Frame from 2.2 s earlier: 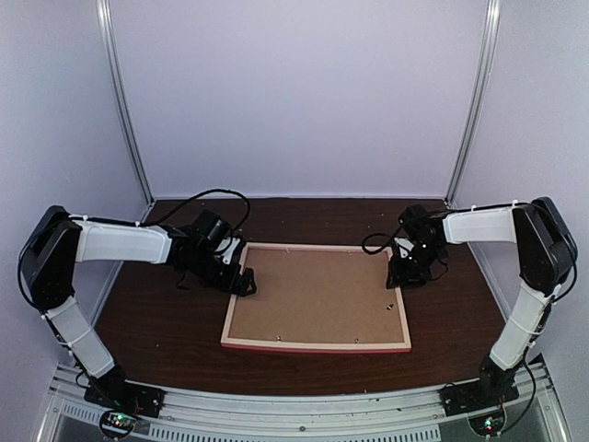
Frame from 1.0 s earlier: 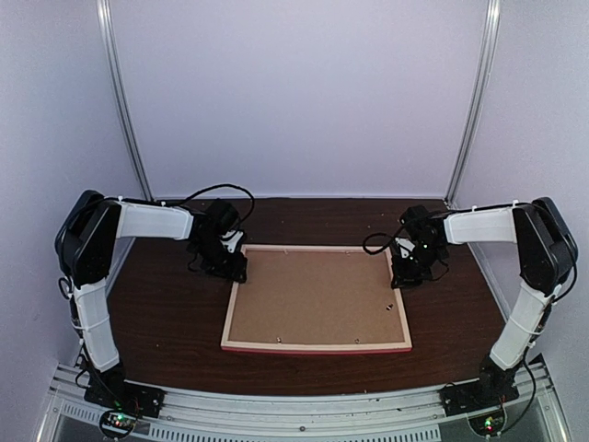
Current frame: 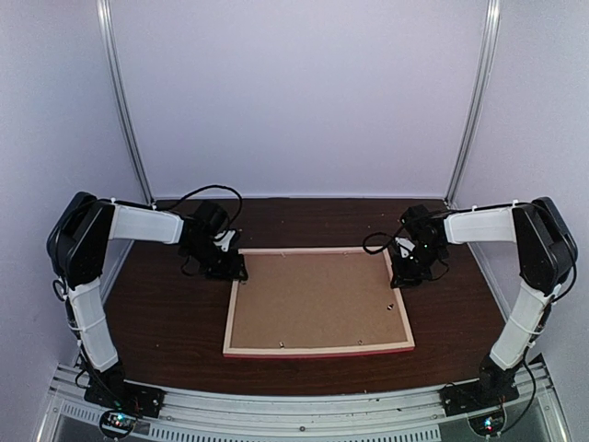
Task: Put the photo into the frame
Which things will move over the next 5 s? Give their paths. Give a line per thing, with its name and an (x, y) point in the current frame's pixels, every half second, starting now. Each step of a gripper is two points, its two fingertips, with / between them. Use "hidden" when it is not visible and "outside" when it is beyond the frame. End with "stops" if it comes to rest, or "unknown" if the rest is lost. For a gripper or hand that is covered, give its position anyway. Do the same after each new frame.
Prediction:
robot's left gripper: (228, 278)/(246, 278) (225, 285)/(241, 284) (232, 291)/(242, 290) (235, 291)/(244, 290) (236, 291)/(245, 291) (236, 291)/(245, 291) (236, 291)/(245, 291) (227, 291)/(253, 290) (219, 278)/(249, 281) (263, 287)/(287, 308) (317, 326)/(326, 367)
robot's right gripper: (393, 286)/(397, 286) (392, 285)/(401, 285) (390, 282)/(406, 282) (389, 303)/(410, 303) (390, 306)/(406, 306) (396, 305)/(405, 305) (396, 306)/(404, 305) (394, 309)/(408, 308) (400, 319)/(410, 318) (404, 317)/(409, 318) (399, 309)/(404, 309)

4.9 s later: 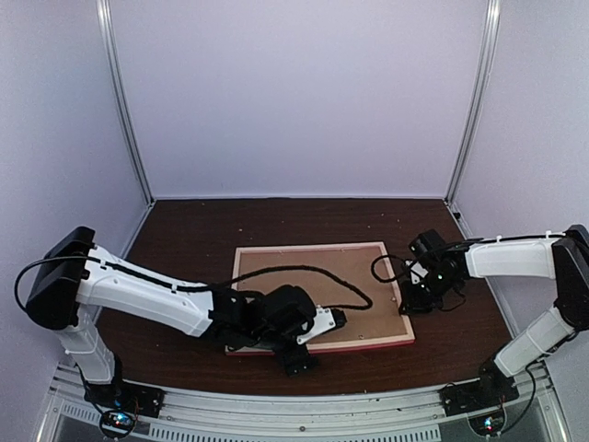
pink picture frame with landscape photo: (315, 295) (312, 289) (313, 288) (313, 288) (312, 286) (308, 279) (295, 260) (270, 251) (260, 256) (258, 262) (258, 268)
robot's left gripper: (304, 320)/(318, 359) (330, 320)/(334, 360) (326, 318)/(328, 345) (319, 322)/(320, 340) (317, 320)/(317, 333) (313, 303)/(314, 312) (307, 255)/(308, 265) (265, 233)/(266, 243) (242, 227)/(242, 236) (251, 234)/(250, 242) (253, 233)/(253, 241)
robot's right gripper: (400, 311)/(404, 311) (398, 305)/(402, 305) (401, 303)/(405, 303) (400, 303)/(405, 303) (397, 304)/(406, 304) (407, 256)/(418, 257) (419, 216)/(436, 216) (403, 219)/(418, 213) (377, 247)/(385, 225) (350, 254)/(353, 233) (351, 249)/(353, 238)

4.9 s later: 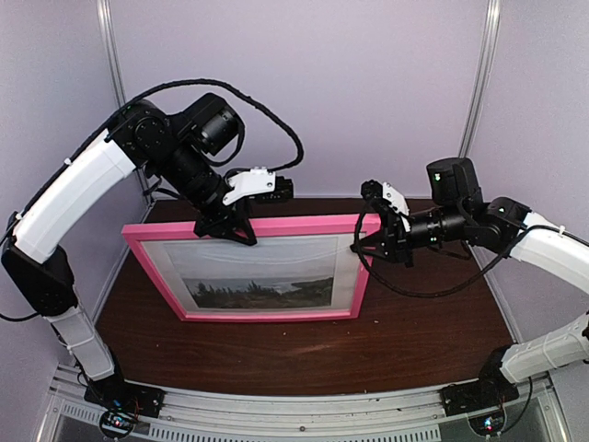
pink picture frame with landscape photo: (258, 268) (262, 272) (274, 261) (284, 258) (288, 264) (294, 269) (296, 270) (296, 270) (300, 271) (306, 272) (308, 273)
robot's left gripper: (253, 234)/(253, 242) (259, 204)/(264, 236) (209, 150)/(233, 191) (213, 186)/(240, 222) (222, 214)/(249, 245) (219, 229)/(247, 253) (202, 240)/(231, 251) (204, 254)/(230, 256) (215, 265)/(234, 264) (217, 290)/(230, 289) (191, 265)/(220, 268)
robot's right gripper: (351, 249)/(353, 238) (354, 256)/(356, 247) (357, 236)/(360, 231) (357, 228)/(360, 229) (360, 243)/(362, 247) (365, 254)/(369, 261) (372, 246)/(382, 257) (383, 253)/(398, 262) (366, 258)/(384, 265) (360, 247)/(379, 254) (380, 246)/(410, 245)

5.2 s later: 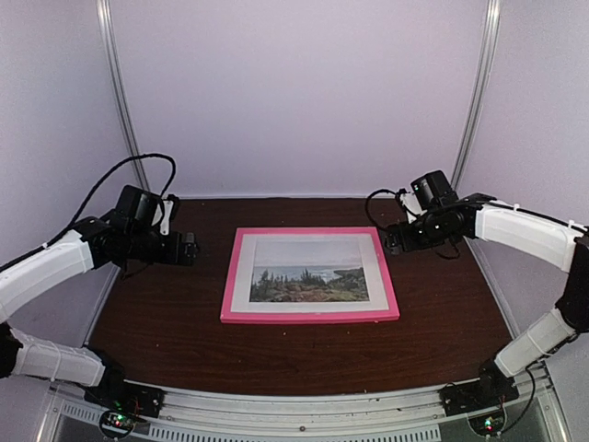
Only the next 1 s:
robot's left gripper: (168, 248)/(200, 250) (132, 239)/(167, 241) (127, 247)/(161, 249)
robot's right gripper: (385, 245)/(418, 238) (422, 236)/(458, 230) (433, 239)/(470, 233)

